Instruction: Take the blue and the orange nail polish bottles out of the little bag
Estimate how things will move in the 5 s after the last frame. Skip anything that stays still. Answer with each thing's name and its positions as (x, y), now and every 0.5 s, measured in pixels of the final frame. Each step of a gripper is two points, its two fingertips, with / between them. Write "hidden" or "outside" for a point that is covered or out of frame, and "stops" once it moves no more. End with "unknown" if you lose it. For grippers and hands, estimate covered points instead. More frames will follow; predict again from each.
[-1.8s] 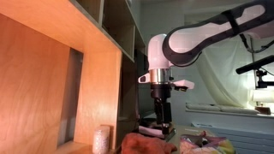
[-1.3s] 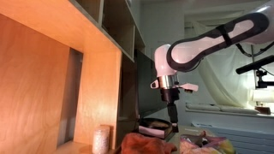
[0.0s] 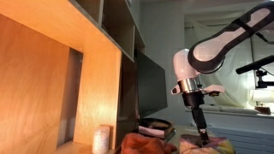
gripper: (201, 133)/(205, 140) (207, 140)/(211, 146) (207, 139)/(210, 144) (204, 133)/(206, 137) (205, 141)/(207, 145) (202, 143)/(202, 145) (202, 146)/(203, 148) outside (200, 148)/(200, 148) (194, 139)/(194, 139) (194, 137)/(194, 139)

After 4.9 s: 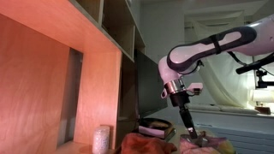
gripper: (194, 137)/(194, 139) (195, 134)/(194, 137) (196, 135)/(195, 139) (196, 135)/(195, 139) (194, 137)/(194, 141) (194, 137)/(193, 142) (185, 137)/(183, 143) (180, 136)/(179, 144) (183, 137)/(184, 146) (181, 133)/(185, 145) (191, 132)/(200, 147)

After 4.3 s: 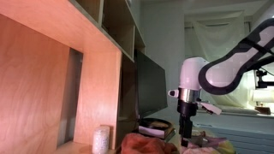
gripper: (181, 135)/(184, 145) (186, 132)/(193, 146) (194, 132)/(204, 147) (192, 135)/(201, 151) (191, 136)/(199, 151) (191, 135)/(199, 151) (198, 129)/(208, 146) (200, 133)/(212, 151) (199, 135)/(211, 152) (197, 140)/outside (196, 143)/outside

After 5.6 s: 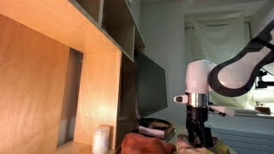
floral fabric pouch: (202, 146) (199, 145) (197, 145) stops
gripper: (192, 142)/outside (185, 142)/outside (183, 144)/(186, 150) (176, 135)/(176, 136) (175, 125)/(176, 127) (182, 129)/(186, 140) (184, 133)/(191, 148) (183, 134)/(191, 149) (181, 138)/(189, 152) (181, 140)/(188, 152) (181, 144)/(183, 148)

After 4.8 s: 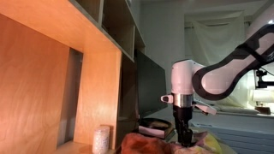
gripper: (181, 142)/(185, 150) (180, 144)/(180, 144) (175, 139)/(176, 140) (175, 138)/(179, 146) (175, 135)/(181, 148) (175, 138)/(181, 149) (176, 139)/(181, 149) (177, 140)/(181, 150) (176, 138)/(183, 150) (178, 134)/(185, 149) (184, 134)/(194, 150)

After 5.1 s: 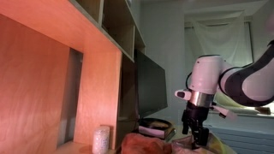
gripper: (185, 134)/(195, 150) (188, 135)/(198, 151) (188, 137)/(200, 152) (191, 138)/outside (198, 149)/outside outside (197, 148)/outside (192, 141)/outside (190, 143)/outside (189, 148)/outside (189, 152)/outside

